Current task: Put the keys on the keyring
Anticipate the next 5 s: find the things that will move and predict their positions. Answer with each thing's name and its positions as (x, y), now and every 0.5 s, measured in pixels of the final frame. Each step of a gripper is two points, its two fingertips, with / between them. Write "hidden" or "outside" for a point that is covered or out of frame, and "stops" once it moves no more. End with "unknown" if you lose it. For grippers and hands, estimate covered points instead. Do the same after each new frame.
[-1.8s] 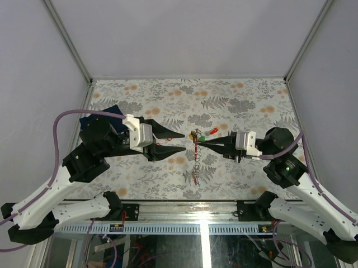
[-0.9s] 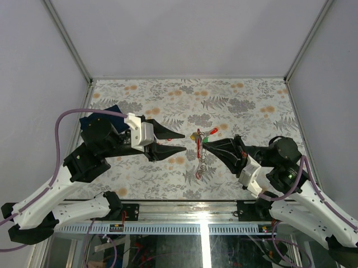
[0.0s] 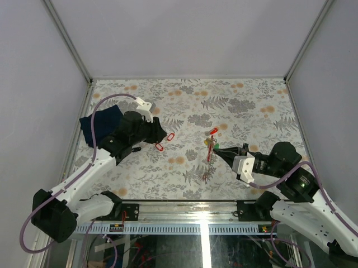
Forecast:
robot's left gripper: (160, 131)/(166, 132) (158, 134)/(165, 134) (163, 133)/(172, 131) (164, 135)/(171, 133) (164, 137)/(170, 135) (167, 136)/(169, 136) (164, 138)/(170, 137) stops

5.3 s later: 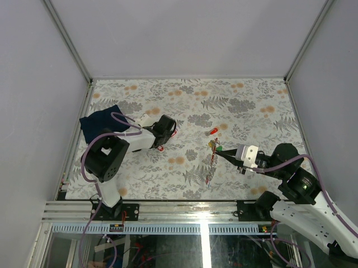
keyring with coloured keys: (213, 157) (213, 157) (213, 155) (207, 156) (199, 160) (196, 160) (195, 161) (194, 160) (192, 159) stops
key with red tag: (172, 135) (169, 133) (173, 129) (181, 135) (187, 146) (189, 150) stops
robot's left gripper: (164, 135)/(165, 133) (163, 131)/(163, 131) (171, 121)/(171, 121) (182, 128)/(183, 128) (189, 144)/(189, 144) (190, 152)/(190, 152) stops
robot's right gripper: (215, 152)/(215, 152) (215, 151)/(215, 151) (215, 148)/(215, 148) (205, 151)/(205, 151) (202, 158)/(202, 158) (199, 157)/(199, 157) (196, 154)/(196, 154) (195, 153)/(195, 153) stops

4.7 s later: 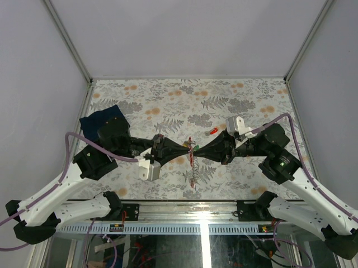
keyring with coloured keys: (192, 159) (191, 157) (191, 156) (191, 155) (192, 153) (192, 150) (192, 148) (195, 148) (197, 152) (199, 157) (197, 156)
key with red tag: (190, 152) (189, 151) (189, 150) (190, 150) (191, 149) (191, 147) (191, 145) (194, 139) (194, 145) (195, 150) (193, 149)
robot's left gripper: (191, 152)/(191, 152) (191, 151)/(191, 152) (191, 150)/(191, 150) (191, 149)/(191, 149) (192, 148)/(192, 148) (193, 144)/(193, 145) (194, 142)/(194, 144) (188, 143)/(189, 152) (196, 142)/(196, 150) (196, 144)/(196, 152) (198, 145)/(198, 151)
robot's right gripper: (194, 153)/(194, 153) (193, 152)/(193, 152) (193, 150)/(193, 150) (193, 147)/(193, 147) (195, 144)/(195, 144) (196, 139)/(196, 139) (197, 136)/(197, 136) (201, 137)/(201, 137) (198, 143)/(198, 143) (201, 148)/(201, 148) (199, 148)/(199, 148)

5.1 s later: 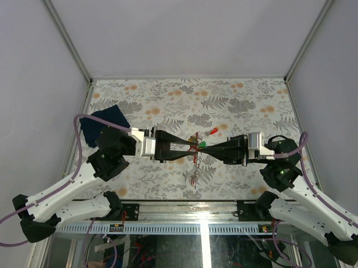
keyring with coloured keys: (197, 156) (196, 155) (196, 155) (197, 155) (198, 155) (194, 155) (191, 156) (188, 156) stops
robot's left gripper: (199, 145)/(198, 151) (200, 147)/(199, 149) (199, 147)/(199, 147) (196, 146)/(196, 147) (196, 144)/(196, 144) (191, 139)/(191, 140) (188, 142)/(188, 143) (187, 146)/(187, 146) stops
robot's right gripper: (199, 148)/(199, 148) (199, 148)/(199, 148) (199, 148)/(199, 147) (200, 149)/(200, 146) (197, 150)/(198, 144) (197, 150)/(198, 144) (194, 148)/(195, 142) (190, 148)/(191, 142) (188, 150)/(188, 145) (187, 149)/(187, 146) (186, 148)/(186, 148)

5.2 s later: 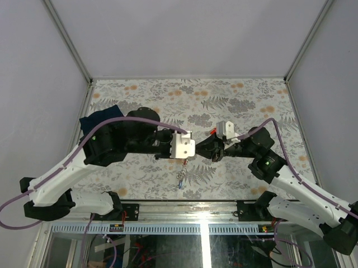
keyring with coloured keys: (185, 158) (193, 158) (195, 162) (195, 165) (195, 166) (196, 165) (196, 165) (197, 163) (197, 162) (197, 160) (197, 157)
key with red tag: hidden (190, 152) (192, 156) (192, 160) (193, 161) (194, 160) (194, 160) (194, 159) (194, 157) (194, 156) (195, 153)
robot's left gripper: (185, 142)/(185, 150) (184, 147)/(185, 155) (191, 147)/(191, 158) (197, 153)/(195, 164) (195, 157)/(193, 165) (193, 156)/(192, 158) (193, 152)/(192, 159) (195, 156)/(195, 159) (195, 156)/(195, 157) (194, 153)/(194, 154) (194, 151)/(194, 152)
robot's right gripper: (188, 149)/(188, 149) (194, 150)/(194, 150) (195, 155)/(195, 155) (196, 158)/(196, 158) (197, 158)/(197, 158) (198, 158)/(198, 158) (198, 158)/(198, 158) (198, 158)/(198, 158) (198, 157)/(198, 157) (199, 152)/(199, 152) (198, 147)/(198, 147)

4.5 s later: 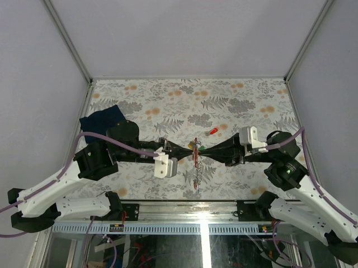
keyring with coloured keys: (197, 160) (197, 157) (197, 154) (196, 155) (196, 156) (195, 157) (192, 158) (184, 156) (178, 156) stops
robot's left gripper: (194, 153)/(194, 153) (194, 151)/(194, 151) (195, 147)/(195, 152) (195, 146)/(195, 154) (198, 150)/(198, 153) (198, 151)/(198, 152) (191, 147)/(191, 147) (182, 146)/(182, 147) stops
robot's right gripper: (199, 151)/(199, 151) (198, 147)/(198, 147) (197, 144)/(197, 144) (198, 146)/(198, 146) (198, 149)/(198, 149) (200, 153)/(200, 148) (201, 153)/(202, 147) (198, 156)/(198, 150) (193, 157)/(194, 151) (188, 150)/(189, 144) (184, 148)/(185, 142)

